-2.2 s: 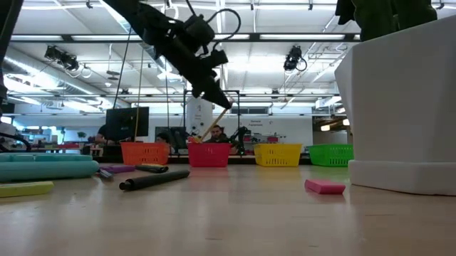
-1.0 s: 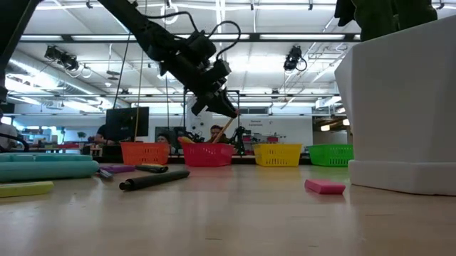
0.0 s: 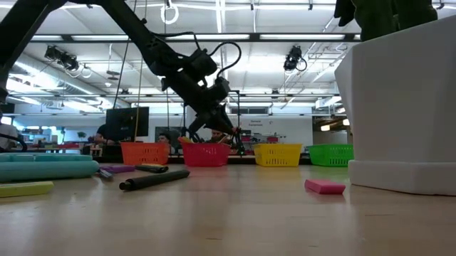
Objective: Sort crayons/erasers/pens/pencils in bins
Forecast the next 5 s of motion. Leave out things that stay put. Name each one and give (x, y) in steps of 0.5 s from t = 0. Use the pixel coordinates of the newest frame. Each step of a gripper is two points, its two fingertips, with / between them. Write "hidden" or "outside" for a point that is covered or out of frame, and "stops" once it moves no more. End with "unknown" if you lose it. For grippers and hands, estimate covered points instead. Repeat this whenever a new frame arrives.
yellow pencil with pink eraser: (220, 144) (217, 148) (214, 149) (212, 150) stops
black marker pen: (155, 180) (155, 180) (155, 180) (155, 180) (155, 180) (155, 180) (155, 180) (155, 180) (156, 180) (162, 181) (167, 181)
robot's left gripper: (234, 131)/(233, 133) (231, 134)/(228, 139) (232, 111)/(231, 115) (209, 94)/(215, 89) (190, 91)/(195, 88) (173, 86)/(173, 86) (174, 102)/(177, 102) (160, 149)/(180, 148) (152, 170)/(167, 171) (168, 177)/(176, 177) (169, 178)/(178, 177)
robot's right gripper: (337, 15)/(341, 23) (337, 15)/(341, 23) (336, 19)/(339, 26) (332, 21)/(335, 28) (326, 23)/(328, 30) (338, 14)/(336, 23) (346, 19)/(344, 28) stops

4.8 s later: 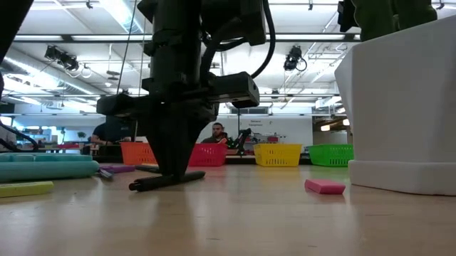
black marker pen: (167, 181) (167, 181) (167, 181) (172, 181) (189, 181) (196, 182) (196, 182) (198, 182) (208, 177) (228, 153) (219, 167)
robot's left gripper: (169, 177)/(178, 177) (169, 178)/(178, 178) (168, 180)/(191, 179) (177, 179)/(182, 178) (211, 142)/(212, 142) (180, 147)/(196, 143) (179, 177)/(207, 173) (172, 189)/(197, 187) (179, 188)/(184, 188) (208, 149)/(214, 147) (236, 106)/(237, 106)

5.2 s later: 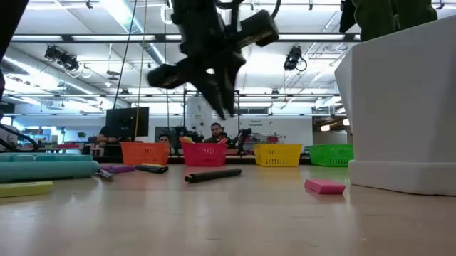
black marker pen: (212, 176) (212, 176) (211, 176) (218, 175) (240, 151) (268, 112) (288, 78) (295, 51) (301, 25) (305, 9) (305, 10)
robot's left gripper: (222, 116)/(230, 114) (182, 163)/(201, 162) (190, 182)/(206, 182) (192, 185)/(203, 185) (217, 171)/(225, 170) (260, 120)/(265, 118) (283, 72)/(286, 70) (317, 19)/(319, 16) (318, 9)/(319, 6) (316, 10)/(317, 7) (312, 15)/(314, 12)
robot's right gripper: (344, 22)/(343, 29) (346, 19)/(345, 27) (346, 19)/(345, 27) (346, 20)/(345, 27) (345, 19)/(344, 27) (349, 26)/(348, 32) (354, 26)/(354, 32) outside/(334, 2) outside/(320, 11) (309, 8)/(313, 18) (311, 13)/(311, 14)

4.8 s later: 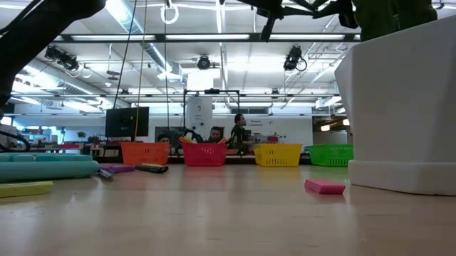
black marker pen: (306, 10) (305, 10) (305, 10) (307, 9) (307, 12) (311, 29) (321, 72) (325, 107) (336, 123) (334, 139) (332, 143)
robot's left gripper: (313, 13)/(314, 11) (313, 15)/(313, 13) (314, 14)/(315, 12) (315, 12)/(316, 10) (314, 14)/(315, 11) (303, 28)/(306, 22) (269, 18)/(273, 12) outside outside stops
robot's right gripper: (310, 10)/(313, 17) (311, 11)/(312, 16) (311, 14)/(312, 16) (307, 10)/(310, 18) (305, 14)/(305, 17) (314, 29)/(315, 32) (330, 89)/(331, 90) (332, 116)/(333, 117) (337, 132)/(338, 133) (344, 148)/(346, 148) (342, 150)/(343, 150)

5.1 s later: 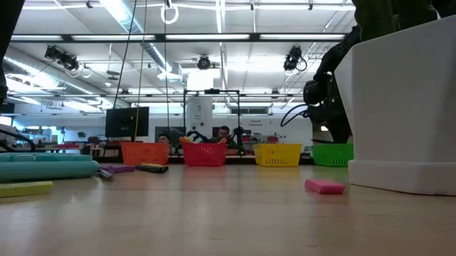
robot's left gripper: outside outside outside outside outside outside outside outside outside outside (175, 54)/(188, 51)
robot's right gripper: (340, 150)/(341, 150) (348, 158)/(349, 158) (345, 162)/(348, 162) (344, 156)/(348, 156) (330, 150)/(335, 150) (326, 148)/(331, 148) (324, 147)/(329, 147) (324, 136)/(328, 136) (331, 103)/(334, 104) (363, 100)/(368, 102) (354, 85)/(360, 88)

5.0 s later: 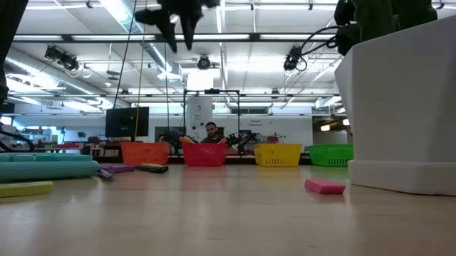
yellow crayon: (152, 166) (152, 166) (152, 166) (152, 166) (152, 166) (152, 166) (152, 166) (154, 166) (159, 166) (173, 167) (176, 167)
small dark crayon: hidden hidden hidden hidden hidden hidden hidden hidden (167, 168) (189, 168) (209, 168)
robot's left gripper: (175, 54)/(188, 51) (148, 116)/(167, 115) (128, 144)/(153, 145) (108, 153)/(131, 153) (107, 159)/(128, 160) (133, 161)/(152, 159) (129, 161)/(146, 160) (126, 169)/(143, 169) (130, 169)/(148, 168) (150, 166)/(156, 165) (148, 166)/(160, 165)

